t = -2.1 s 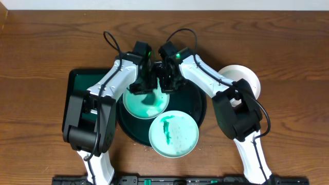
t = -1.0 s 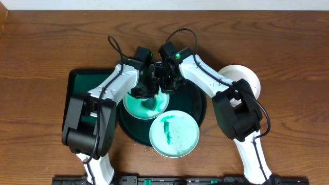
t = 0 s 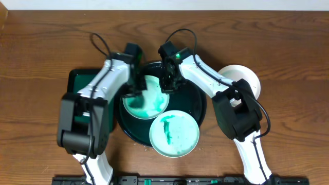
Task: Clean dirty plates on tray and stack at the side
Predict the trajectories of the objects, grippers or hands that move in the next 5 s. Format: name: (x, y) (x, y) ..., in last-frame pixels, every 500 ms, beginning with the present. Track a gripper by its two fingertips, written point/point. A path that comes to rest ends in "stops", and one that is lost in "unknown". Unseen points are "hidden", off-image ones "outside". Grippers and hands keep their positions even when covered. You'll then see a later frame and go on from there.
pale green plate with smears: (146, 97) (146, 97) (160, 78) (167, 63) (177, 65) (189, 70) (243, 67) (237, 86) stops
pale green plate with streak: (174, 134) (174, 134) (174, 134) (174, 134) (174, 134) (174, 134) (174, 134) (174, 134) (174, 134) (172, 136) (159, 102)
green sponge: (136, 100) (103, 76) (100, 76) stops
robot's left gripper: (137, 95)/(138, 95) (100, 66)/(102, 65) (96, 67)/(97, 66) stops
robot's right gripper: (167, 92)/(167, 92) (168, 91)/(168, 91) (178, 61)/(178, 61) (173, 56)/(173, 56) (176, 70)/(176, 70) (218, 64)/(218, 64) (268, 76)/(268, 76) (241, 88)/(248, 90) (197, 117)/(205, 114) (193, 127)/(193, 127) (179, 92)/(179, 92)

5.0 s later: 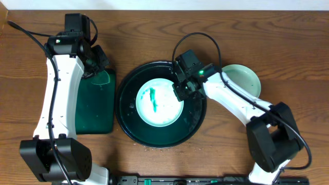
green sponge: (100, 78) (114, 84) (127, 90) (137, 96) (141, 102) (144, 107) (150, 107) (153, 107) (142, 96) (114, 88) (99, 89)
robot's left gripper: (96, 68)/(98, 67) (105, 69)/(107, 68) (112, 72)/(114, 72) (146, 98)/(147, 98) (159, 99)/(161, 99) (142, 104)/(143, 104) (160, 101)/(162, 100) (147, 101)/(148, 101) (145, 93)/(146, 92) (109, 79)/(110, 78) (96, 81)/(97, 80)
robot's right gripper: (179, 92)/(179, 92) (175, 95)/(187, 94) (180, 100)/(180, 100) (180, 100)/(180, 100) (179, 100)/(179, 100) (179, 100)/(179, 100) (179, 100)/(179, 100) (179, 100)/(179, 100) (179, 100)/(179, 100) (178, 99)/(178, 99) (177, 87)/(177, 87)

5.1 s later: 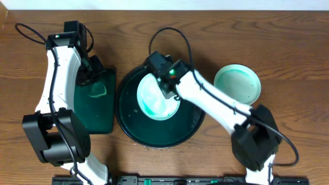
pale green plate with streak: (158, 97) (161, 77) (165, 84) (201, 71) (231, 80) (236, 84) stops
green sponge: (97, 89) (97, 89) (97, 89) (97, 90) (97, 90) (95, 91) (96, 98) stops
robot's left gripper: (94, 81)/(96, 81) (94, 81)/(96, 81) (94, 81)/(96, 81) (94, 82)/(96, 81) (94, 82)/(96, 82) (94, 84)/(96, 83) (88, 94)/(95, 93) (78, 77)/(96, 72) (74, 74)/(96, 69) stops
robot's right gripper: (177, 84)/(177, 84) (175, 68)/(175, 68) (184, 71)/(184, 71) (213, 67)/(213, 67) (261, 87)/(261, 87) (248, 64)/(262, 71) (217, 53)/(235, 57) (204, 56)/(227, 53) (202, 40)/(231, 31) (211, 34)/(243, 23) (236, 53)/(268, 42)

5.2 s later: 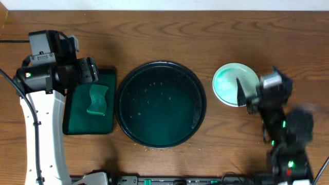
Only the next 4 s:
robot's left gripper: (74, 74)/(96, 69) (74, 74)/(96, 69) (74, 74)/(96, 69) (74, 74)/(96, 69) (73, 64)/(95, 60) (81, 91)/(103, 89) (83, 108)/(103, 104) (79, 109)/(101, 105) (79, 109)/(101, 105)
robot's right gripper: (238, 77)/(270, 67) (233, 105)/(262, 97) (230, 110)/(259, 101) stops

